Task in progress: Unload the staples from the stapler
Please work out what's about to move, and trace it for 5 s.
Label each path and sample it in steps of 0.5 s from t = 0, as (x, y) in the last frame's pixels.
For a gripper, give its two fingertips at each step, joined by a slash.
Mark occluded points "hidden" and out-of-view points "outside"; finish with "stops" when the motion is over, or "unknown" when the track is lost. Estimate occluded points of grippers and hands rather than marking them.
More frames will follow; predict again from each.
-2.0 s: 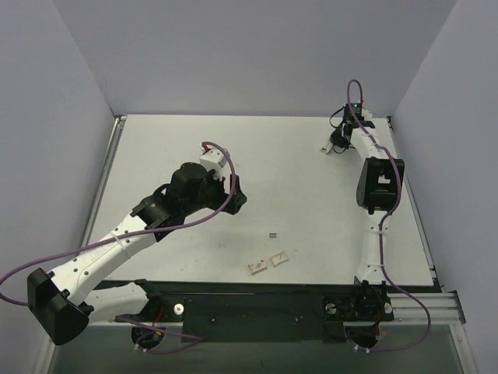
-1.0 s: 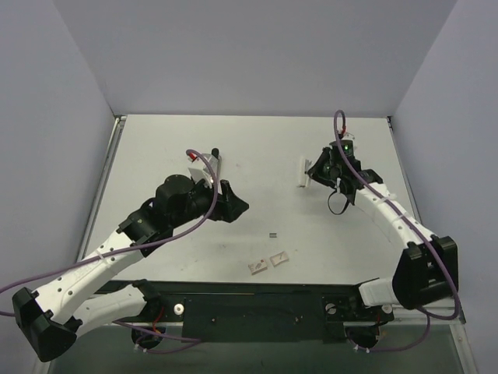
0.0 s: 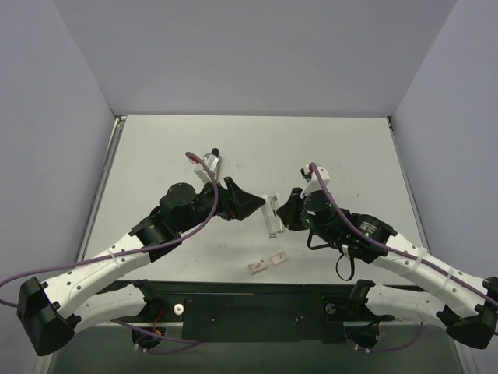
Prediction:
white stapler: (272, 214) (267, 212) (262, 210) (259, 209) (260, 214) (263, 228) (259, 252) (260, 258) (261, 260) stops
robot's left gripper: (249, 198)/(264, 199) (249, 195)/(264, 196) (250, 195)/(262, 196) (254, 195)/(259, 196) (255, 199)/(261, 201) (263, 213)/(267, 219) (265, 237)/(265, 245) (268, 245)/(266, 254) (268, 247)/(267, 256) (268, 251)/(266, 260) (267, 247)/(266, 256)
robot's right gripper: (278, 211)/(281, 210) (270, 208)/(272, 208) (265, 207)/(267, 207) (264, 205)/(266, 205) (274, 204)/(286, 202) (290, 213)/(303, 205) (275, 239)/(280, 226) (269, 246)/(272, 236) (268, 253)/(270, 245) (266, 255)/(266, 252) (275, 261)/(276, 257)

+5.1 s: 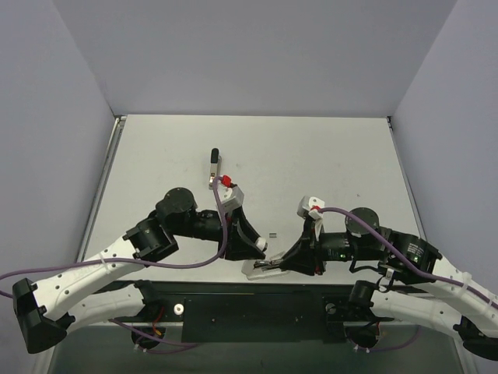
white stapler: (262, 262) (263, 259) (265, 253) (266, 246) (267, 235) (267, 227) (265, 220) (264, 215) (263, 205) (260, 198) (254, 196)
robot's left gripper: (266, 245)/(266, 254) (266, 240)/(265, 250) (265, 235)/(266, 244) (265, 226)/(266, 236) (267, 216)/(270, 224) (269, 206)/(274, 214) (268, 198)/(274, 204) (272, 192)/(279, 197) (269, 179)/(277, 183) (261, 172)/(269, 175) (256, 165)/(264, 167)
robot's right gripper: (279, 264)/(280, 260) (282, 266)/(283, 261) (295, 250)/(300, 241) (293, 230)/(294, 229) (278, 222)/(279, 221) (270, 219)/(272, 218) (266, 220)/(268, 219) (262, 218)/(264, 217) (264, 205)/(265, 204) (261, 198)/(262, 198) (254, 200)/(255, 200)

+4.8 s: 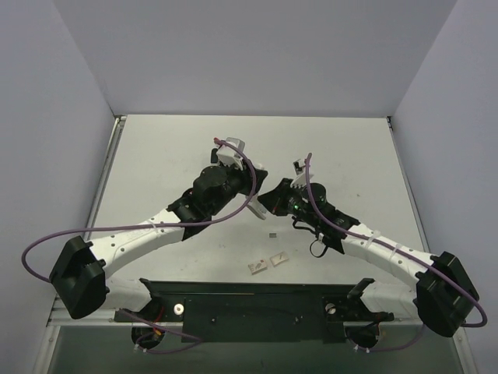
white stapler: (257, 196) (251, 196) (251, 197) (253, 197) (253, 197) (253, 196) (257, 195) (254, 206) (246, 204) (238, 196) (233, 193)
robot's left gripper: (257, 168)/(266, 170) (258, 167)/(266, 169) (259, 169)/(267, 170) (261, 170)/(269, 171) (265, 174)/(273, 175) (265, 176)/(273, 177) (271, 168)/(277, 169) (272, 177)/(277, 179) (254, 170)/(260, 173) (239, 159)/(246, 160) (233, 158)/(240, 158)
robot's right gripper: (258, 198)/(259, 198) (251, 201)/(252, 202) (250, 195)/(251, 195) (253, 195)/(254, 195) (255, 194)/(256, 195) (254, 196)/(255, 196) (254, 194)/(255, 194) (260, 215)/(261, 215) (282, 223)/(283, 222) (254, 243)/(255, 242) (243, 230)/(244, 229)

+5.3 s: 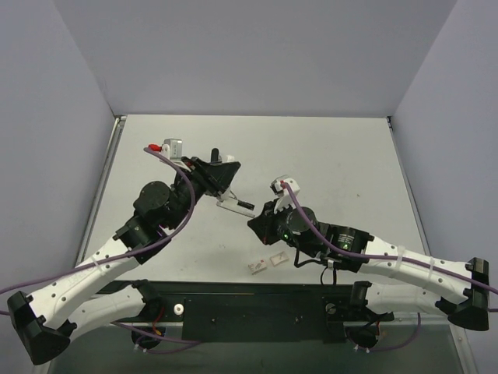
white stapler: (232, 193) (233, 193) (241, 207) (251, 219) (257, 230) (264, 241) (267, 241) (265, 212) (255, 186) (243, 173) (236, 174)
robot's left gripper: (231, 162)/(238, 162) (234, 174)/(240, 174) (250, 188)/(254, 192) (262, 202)/(262, 208) (272, 212)/(272, 220) (285, 236)/(281, 245) (286, 234)/(285, 244) (275, 200)/(281, 206) (253, 168)/(262, 171) (241, 162)/(249, 164) (232, 167)/(240, 169)
robot's right gripper: (248, 222)/(250, 221) (260, 208)/(262, 208) (277, 217)/(278, 216) (267, 228)/(267, 226) (265, 228)/(266, 227) (274, 248)/(274, 246) (280, 246)/(281, 245) (298, 218)/(299, 217) (298, 222)/(300, 221) (292, 225)/(293, 224) (287, 226)/(289, 225)

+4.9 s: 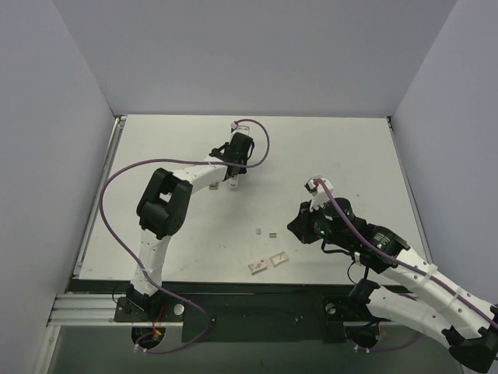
robot's right gripper: (288, 226)/(289, 225) (286, 226)/(288, 226) (285, 227)/(287, 227) (283, 227)/(285, 226) (281, 227)/(282, 227) (280, 228)/(281, 227) (280, 229)/(281, 229) stops

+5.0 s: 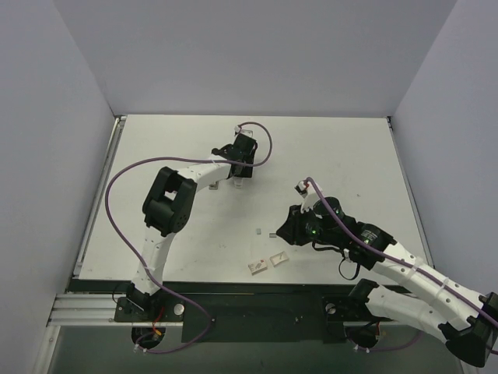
robot's left gripper: (233, 171)/(245, 173) (227, 162)/(247, 165) (217, 168)/(239, 169) (206, 198)/(227, 199) (207, 222)/(226, 223) stops
robot's right gripper: (278, 232)/(281, 230) (279, 236)/(286, 233) (284, 253)/(294, 249) (279, 244)/(292, 237) (270, 243)/(282, 225) (270, 244)/(275, 227) (272, 245)/(276, 231) (272, 240)/(273, 231) (272, 239)/(272, 235) (272, 238)/(273, 235) (274, 229)/(276, 225)

